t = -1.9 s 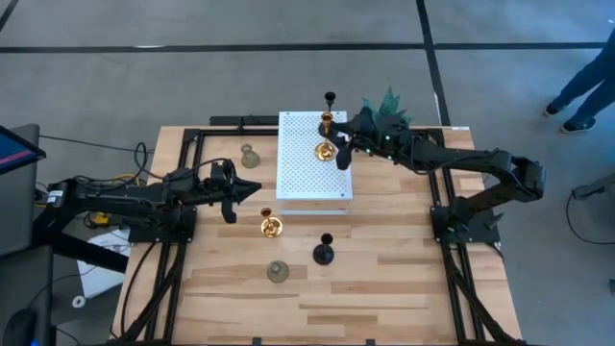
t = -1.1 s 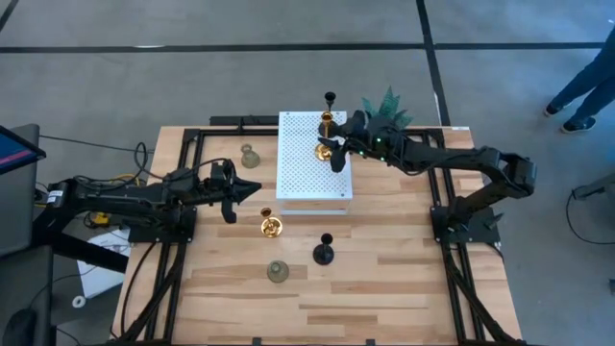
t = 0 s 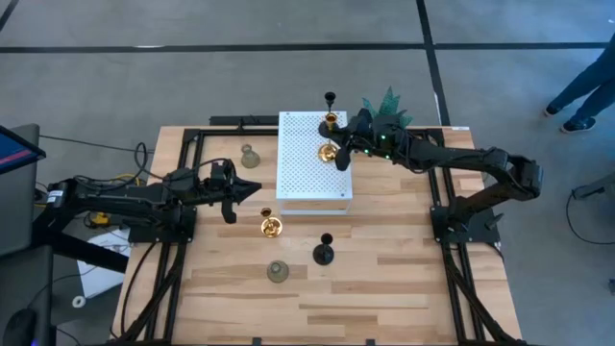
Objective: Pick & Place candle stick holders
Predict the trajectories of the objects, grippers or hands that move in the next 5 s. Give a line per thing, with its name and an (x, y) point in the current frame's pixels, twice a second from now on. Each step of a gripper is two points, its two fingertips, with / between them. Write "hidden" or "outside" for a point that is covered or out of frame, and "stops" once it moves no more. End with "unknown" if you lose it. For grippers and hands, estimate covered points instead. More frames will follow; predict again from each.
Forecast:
robot's left gripper: (260, 184)/(260, 185) (260, 184)/(260, 185) (260, 184)/(260, 185) (260, 184)/(260, 185) (260, 184)/(260, 185) (260, 188)/(260, 189) (258, 205)/(258, 205) (237, 183)/(237, 183) (238, 189)/(238, 189) (247, 180)/(247, 180) (245, 173)/(245, 173)
robot's right gripper: (325, 132)/(326, 132) (328, 133)/(328, 132) (327, 134)/(328, 131) (328, 142)/(332, 135) (340, 148)/(347, 134) (367, 166)/(369, 156) (368, 182)/(368, 181) stops

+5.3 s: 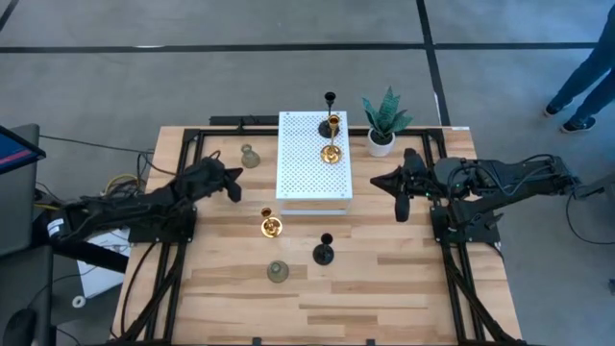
robot's left gripper: (244, 168)/(244, 168) (246, 165)/(246, 165) (242, 159)/(243, 160) (244, 152)/(252, 157) (243, 151)/(257, 158) (250, 147)/(264, 154) (253, 149)/(264, 155) (255, 149)/(262, 153) (254, 148)/(260, 152) stops

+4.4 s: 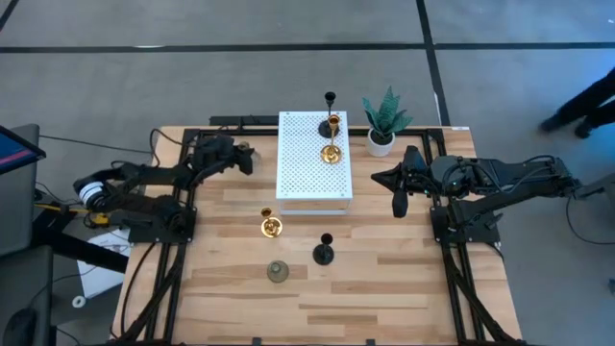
green glass candle holder: (250, 155) (252, 154) (258, 149) (275, 160) (304, 176) (323, 179) (328, 178) stops
robot's left gripper: (251, 145)/(256, 148) (254, 145)/(258, 149) (256, 136)/(260, 141) (271, 144)/(275, 151) (304, 165)/(308, 174) (325, 168)/(329, 177) (332, 166)/(336, 175) (334, 166)/(338, 174) (337, 168)/(341, 177) (337, 166)/(341, 174) (336, 163)/(341, 172)

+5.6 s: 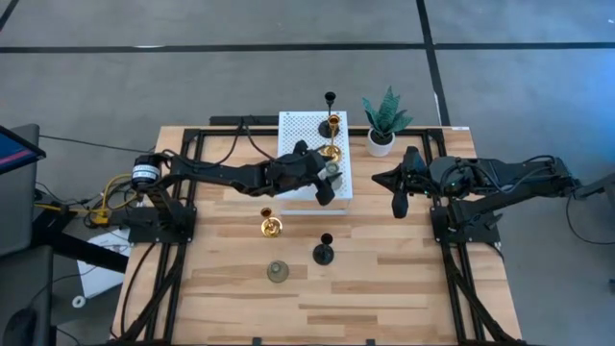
robot's left gripper: (333, 156)/(342, 172) (333, 155)/(344, 177) (318, 164)/(326, 189) (279, 174)/(281, 189) (259, 203)/(259, 204) (256, 208)/(256, 208) stops
robot's right gripper: (372, 177)/(372, 177) (372, 177)/(372, 177) (372, 178)/(372, 178) (371, 178)/(371, 178) (371, 191)/(371, 191) (368, 208)/(368, 208) (353, 246)/(353, 246) (340, 258)/(340, 258) (362, 256)/(362, 256) (377, 242)/(377, 242) (364, 255)/(364, 255)

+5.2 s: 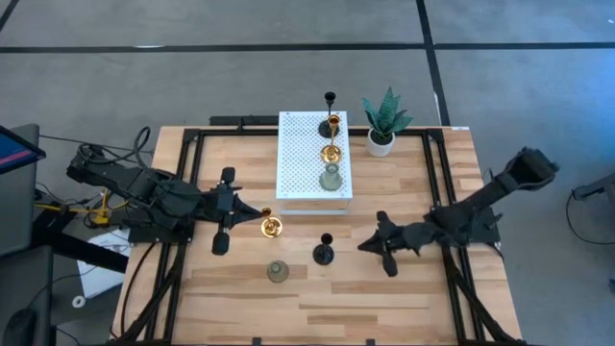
black candlestick holder: (324, 250) (324, 250) (324, 250) (324, 249) (323, 244) (323, 237) (318, 218) (311, 210) stops
robot's left gripper: (255, 212)/(255, 212) (255, 212)/(255, 212) (255, 212)/(255, 212) (255, 212)/(255, 212) (255, 212)/(255, 212) (256, 211)/(256, 212) (282, 200)/(283, 209) (301, 186)/(304, 206) (309, 189)/(311, 203) (309, 194)/(310, 198) (310, 195)/(310, 196)
robot's right gripper: (358, 250)/(358, 250) (347, 250)/(347, 250) (327, 251)/(327, 246) (319, 259)/(318, 247) (317, 253)/(317, 252) (317, 246)/(317, 246) (310, 223)/(310, 223) (304, 214)/(304, 214) stops

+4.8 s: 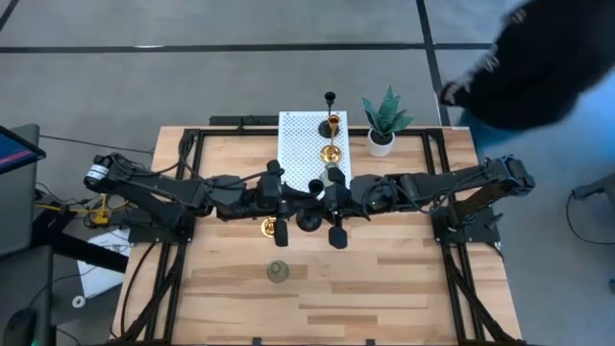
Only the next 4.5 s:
black candlestick holder: (311, 207) (311, 208) (306, 184) (300, 160) (293, 136) (293, 116) (300, 112) stops
robot's left gripper: (310, 195)/(310, 196) (310, 195)/(310, 196) (307, 195)/(308, 196) (295, 168)/(295, 169) (293, 121)/(293, 122) (294, 102)/(294, 103) (301, 98)/(301, 98) stops
robot's right gripper: (304, 210)/(304, 210) (304, 212)/(304, 208) (310, 215)/(310, 203) (338, 210)/(338, 199) (352, 209)/(352, 209) (362, 204)/(362, 204) (365, 201)/(365, 201) stops

